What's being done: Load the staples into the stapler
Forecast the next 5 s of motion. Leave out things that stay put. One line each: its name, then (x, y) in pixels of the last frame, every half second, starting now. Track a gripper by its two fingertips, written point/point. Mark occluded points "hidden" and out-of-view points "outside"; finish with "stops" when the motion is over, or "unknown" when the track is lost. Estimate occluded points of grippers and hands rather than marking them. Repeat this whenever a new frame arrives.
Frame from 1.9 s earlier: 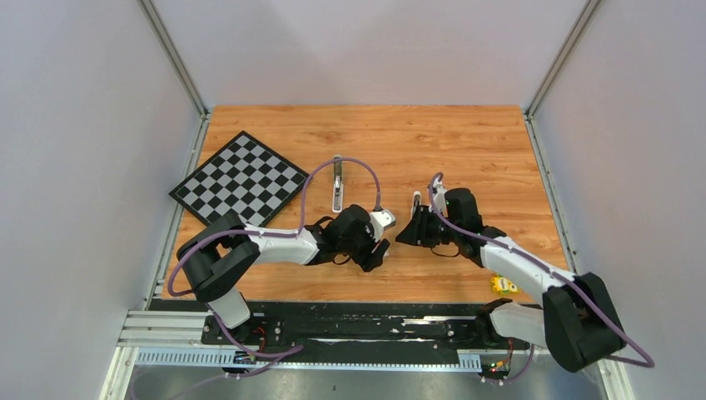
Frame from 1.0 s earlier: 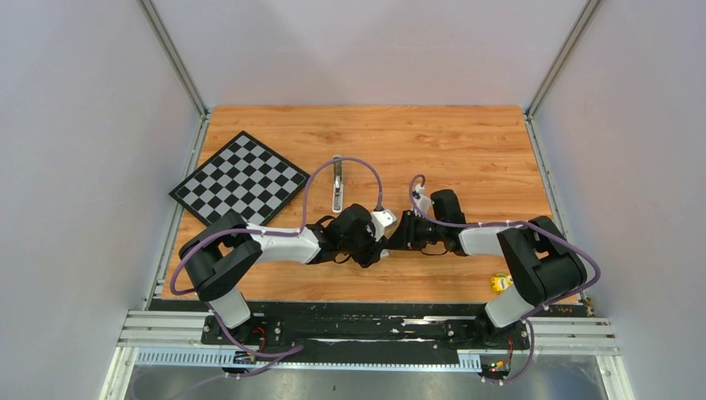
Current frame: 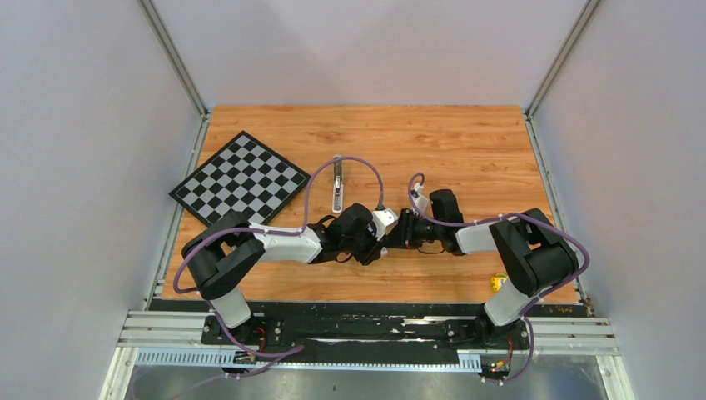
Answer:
robot's left gripper: (375, 250)/(380, 257) (375, 250)/(381, 258) (375, 250)/(382, 259) (366, 252)/(376, 265) (359, 252)/(370, 266) (361, 250)/(372, 265) (363, 249)/(373, 263) (368, 251)/(376, 262) (370, 252)/(377, 262) stops

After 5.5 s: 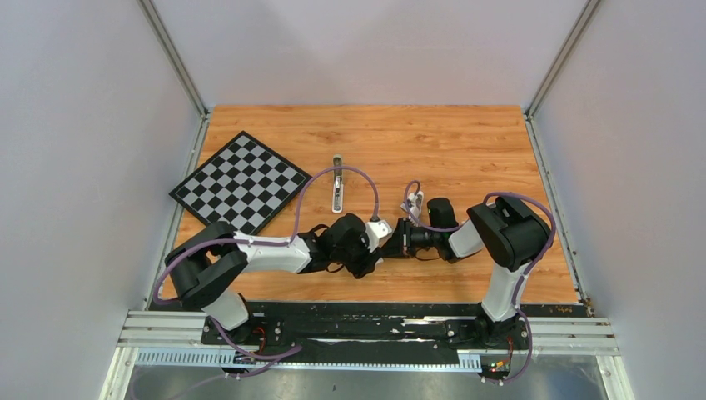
white staple box sleeve: (374, 261) (374, 261) (375, 262) (378, 262) (390, 258) (401, 258) stops
robot's left gripper: (366, 258)/(374, 270) (359, 259)/(368, 272) (360, 261)/(366, 270) (360, 262)/(365, 269) (361, 263)/(366, 270) (357, 260)/(366, 270) (345, 237)/(355, 241) (320, 227)/(335, 226) (294, 201)/(316, 204) (289, 206)/(312, 209) (289, 207)/(312, 210)
robot's right gripper: (376, 254)/(376, 254) (378, 254)/(378, 254) (379, 254)/(379, 254) (382, 255)/(382, 255) (391, 255)/(391, 255) (409, 255)/(411, 256) (417, 244)/(421, 246) (393, 249)/(400, 248) (374, 257)/(381, 255) stops

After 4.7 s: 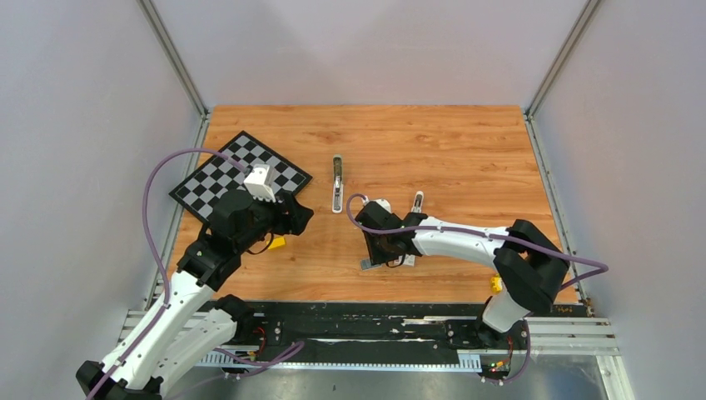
robot's left gripper: (289, 206)/(312, 210) (289, 206)/(312, 210) (289, 207)/(313, 211) (289, 207)/(313, 211) (293, 209)/(316, 214) (302, 218)/(324, 222) (318, 232)/(338, 235) (323, 231)/(342, 235) stops
robot's right gripper: (372, 261)/(379, 259) (372, 262)/(379, 260) (373, 261)/(378, 259) (374, 261)/(379, 260) (374, 260)/(378, 259) (376, 250)/(380, 249) (409, 230)/(413, 230) (413, 226)/(417, 226) (415, 219)/(419, 220) stops

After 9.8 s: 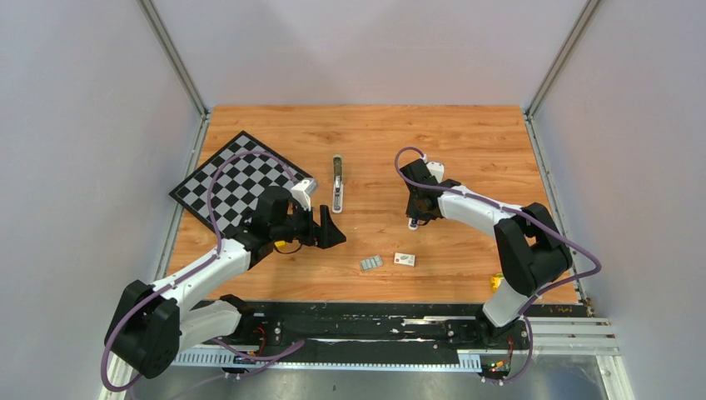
robot's left gripper: (326, 233)/(345, 237) (326, 232)/(346, 237) (340, 227)/(361, 234) (380, 219)/(402, 225) (392, 218)/(410, 222) (400, 218)/(412, 220) (402, 217)/(413, 219) (402, 217)/(413, 219) (404, 216)/(413, 217) stops
robot's right gripper: (414, 215)/(418, 215) (413, 215)/(419, 216) (419, 191)/(431, 193) (418, 195)/(433, 196) (416, 206)/(430, 206) (417, 208)/(429, 209) (417, 210)/(429, 210) (418, 212)/(429, 213) (419, 209)/(430, 210) (419, 190)/(425, 191) (418, 189)/(422, 189)

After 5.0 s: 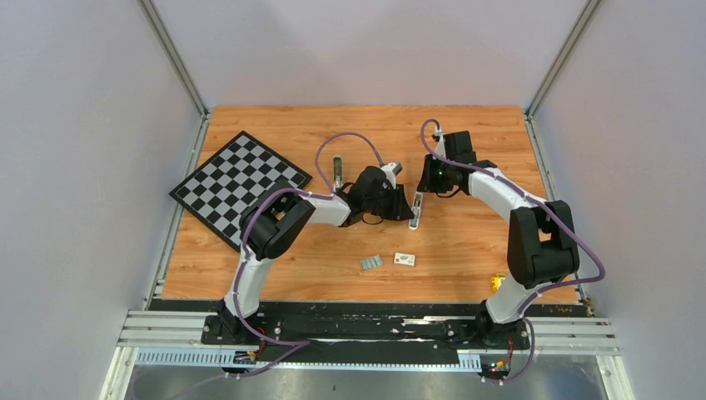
robot's left gripper: (408, 215)/(414, 216) (408, 215)/(413, 216) (408, 215)/(413, 215) (409, 214)/(414, 215) (408, 215)/(413, 216) (406, 216)/(411, 217) (399, 219)/(408, 220) (399, 213)/(408, 213) (403, 215)/(409, 215) (402, 216)/(409, 216) (367, 199)/(393, 206)
robot's right gripper: (418, 189)/(421, 189) (418, 191)/(421, 191) (417, 197)/(420, 197) (417, 208)/(420, 208) (423, 224)/(426, 225) (424, 213)/(430, 213) (417, 209)/(424, 211) stops

